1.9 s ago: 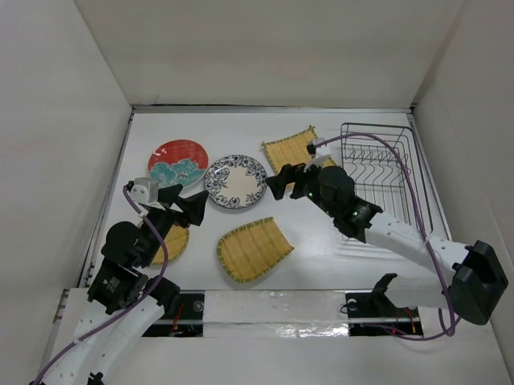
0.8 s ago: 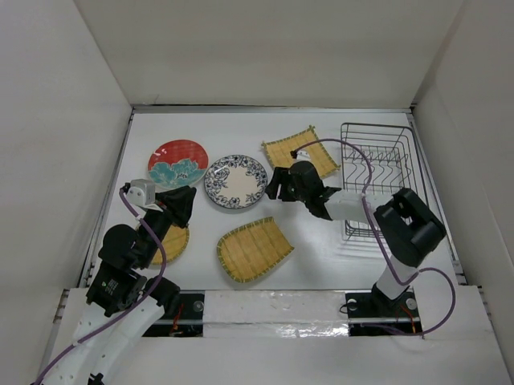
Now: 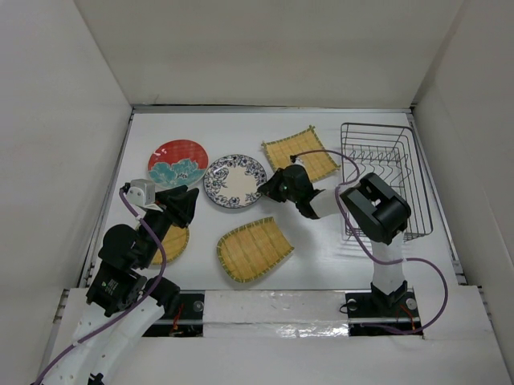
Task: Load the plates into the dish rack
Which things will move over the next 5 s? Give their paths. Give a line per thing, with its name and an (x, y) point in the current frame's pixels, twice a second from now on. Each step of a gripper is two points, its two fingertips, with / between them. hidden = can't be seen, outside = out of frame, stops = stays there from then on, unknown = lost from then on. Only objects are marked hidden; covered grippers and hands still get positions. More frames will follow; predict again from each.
blue and white floral plate: (235, 181) (241, 187) (323, 146) (396, 121) (418, 131) (422, 138) (418, 142) (412, 148) (409, 154) hidden (407, 157)
robot's left gripper: (187, 185)/(197, 188) (185, 186)/(195, 188) (185, 188)/(196, 191) (179, 195)/(190, 200) (170, 198)/(181, 203) (167, 198)/(178, 203) (166, 198)/(178, 203) (166, 198)/(177, 203) (165, 199)/(177, 203) (167, 198)/(176, 201) (180, 191)/(184, 192)
robot's right gripper: (259, 189)/(260, 189) (267, 188)/(267, 188) (302, 154)/(302, 154) (425, 140)/(425, 140) (444, 144)/(444, 144) (448, 140)/(448, 140) (444, 141)/(444, 141) (432, 149)/(432, 149) (419, 151)/(430, 152) (405, 130)/(432, 140) (323, 130)/(328, 130)

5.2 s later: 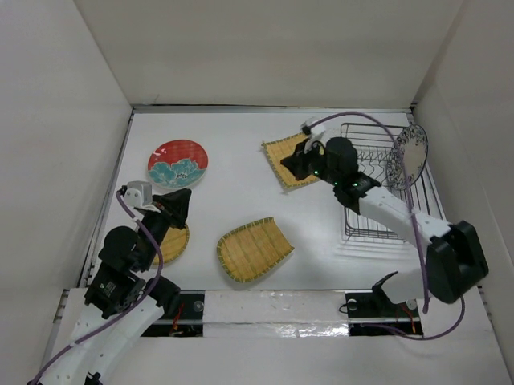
scoop-shaped bamboo plate: (253, 249) (253, 249) (250, 250) (247, 243) (325, 122) (407, 117) hidden hidden hidden (401, 145) (395, 154)
robot's left gripper: (186, 188)/(189, 189) (190, 185)/(194, 186) (190, 185)/(194, 185) (187, 185)/(192, 186) (178, 189)/(185, 191) (172, 193)/(179, 195) (171, 195)/(178, 197) stops
robot's right gripper: (280, 161)/(280, 161) (249, 216)/(256, 202) (245, 240)/(247, 230) (245, 225)/(245, 225) (349, 117)/(349, 117) (427, 118)/(428, 118) (419, 128)/(419, 128) (422, 139)/(422, 139) (418, 140)/(418, 140) (413, 136)/(413, 136) (407, 144)/(407, 144)

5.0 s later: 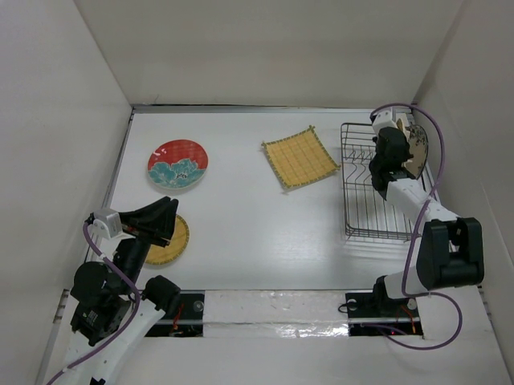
red plate with teal flower: (177, 164) (177, 164) (177, 164) (177, 164) (177, 164) (177, 164) (177, 168) (209, 169) (317, 115) (390, 105) hidden
robot's left gripper: (168, 196)/(175, 198) (168, 196)/(175, 199) (171, 194)/(178, 196) (173, 188)/(177, 188) (181, 186)/(185, 186) (180, 186)/(184, 186) (178, 186)/(182, 187) (174, 188)/(178, 188) (171, 191)/(177, 192) (171, 193)/(177, 195) (173, 194)/(179, 196)
robot's right gripper: (407, 144)/(407, 144) (394, 153)/(407, 152) (374, 126)/(392, 129) (254, 157)/(254, 157) (207, 166)/(220, 169) (190, 167)/(199, 172) (197, 175)/(198, 175) (218, 179)/(218, 180) (345, 122)/(346, 123) (405, 119)/(406, 119) (403, 123)/(404, 123)

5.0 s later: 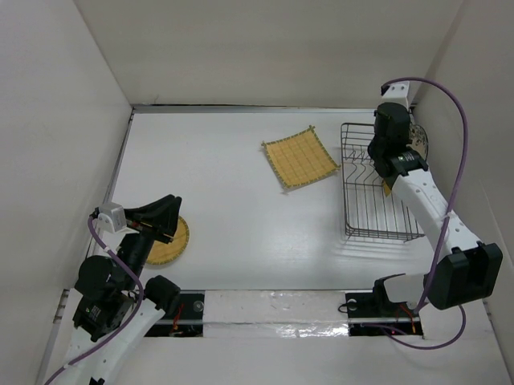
red plate with teal flower: hidden hidden (381, 144) (385, 153) stops
round bamboo plate: (165, 240) (165, 240) (165, 240) (165, 240) (165, 240) (165, 240) (165, 240) (165, 240) (165, 240) (167, 240) (191, 223)
robot's left gripper: (173, 194)/(179, 196) (172, 194)/(178, 196) (170, 194)/(177, 195) (170, 194)/(177, 195) (174, 191)/(181, 193) (179, 186)/(182, 186) (179, 184)/(182, 184) (181, 184)/(185, 184) stops
robot's right gripper: (403, 123)/(404, 123) (405, 124)/(406, 124) (392, 138)/(393, 138) (397, 147)/(398, 147) (382, 146)/(403, 154) (329, 139)/(329, 139) (221, 217)/(224, 216) (185, 228)/(196, 228) (179, 228)/(185, 229) (181, 231)/(181, 231) (197, 215)/(197, 215)

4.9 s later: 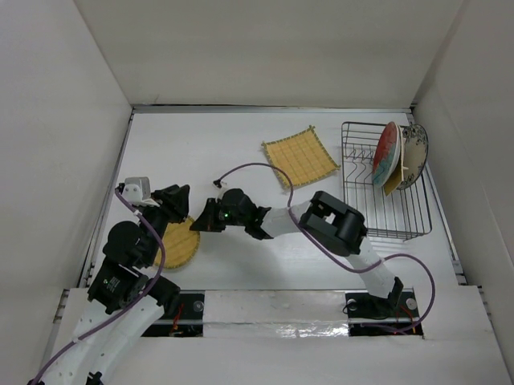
round bamboo plate: (174, 241) (259, 146) (358, 121) hidden hidden hidden (376, 158) hidden hidden (378, 160) (378, 160)
robot's left gripper: (178, 185)/(187, 185) (178, 186)/(189, 187) (175, 189)/(185, 191) (174, 190)/(185, 192) (174, 190)/(185, 192) (175, 190)/(185, 192) (181, 187)/(191, 189) (188, 185)/(198, 186) (189, 184)/(200, 185) (194, 182)/(204, 183) (223, 179)/(225, 179)
robot's right gripper: (191, 226)/(191, 226) (268, 147)/(268, 147) (381, 119)/(382, 119) (385, 126)/(385, 126) (387, 135)/(388, 135) (379, 150)/(380, 150) (367, 156)/(384, 158) (377, 141)/(391, 144) (369, 147)/(380, 149) (390, 139)/(398, 142) (343, 134)/(343, 134)

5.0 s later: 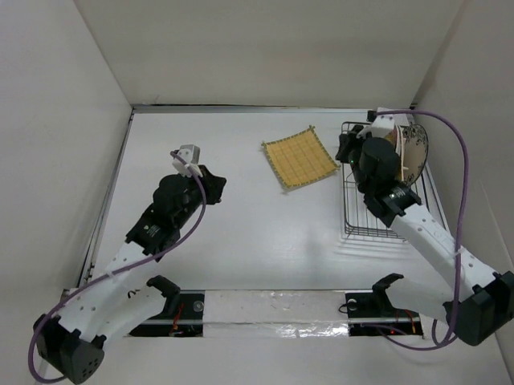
square bamboo plate: (300, 158) (300, 158) (300, 158) (300, 158) (300, 158) (296, 161) (280, 171) (265, 178) (254, 179) (259, 180) (267, 180)
robot's left gripper: (223, 179)/(226, 179) (258, 195)/(259, 195) (274, 193)/(287, 186) (281, 187)/(292, 178) (287, 182)/(292, 177) (284, 182)/(286, 180) (252, 190)/(253, 188) (229, 193)/(231, 191) (219, 193)/(220, 191) (219, 192)/(220, 191) (224, 189)/(225, 188)
robot's right gripper: (342, 134)/(342, 134) (317, 174)/(317, 174) (318, 178)/(318, 178) (318, 177)/(318, 177) (318, 178)/(318, 178) (318, 178)/(318, 178) (315, 178)/(322, 177) (290, 190)/(307, 187) (281, 189)/(300, 188) (280, 181)/(298, 180) (273, 186)/(285, 181)

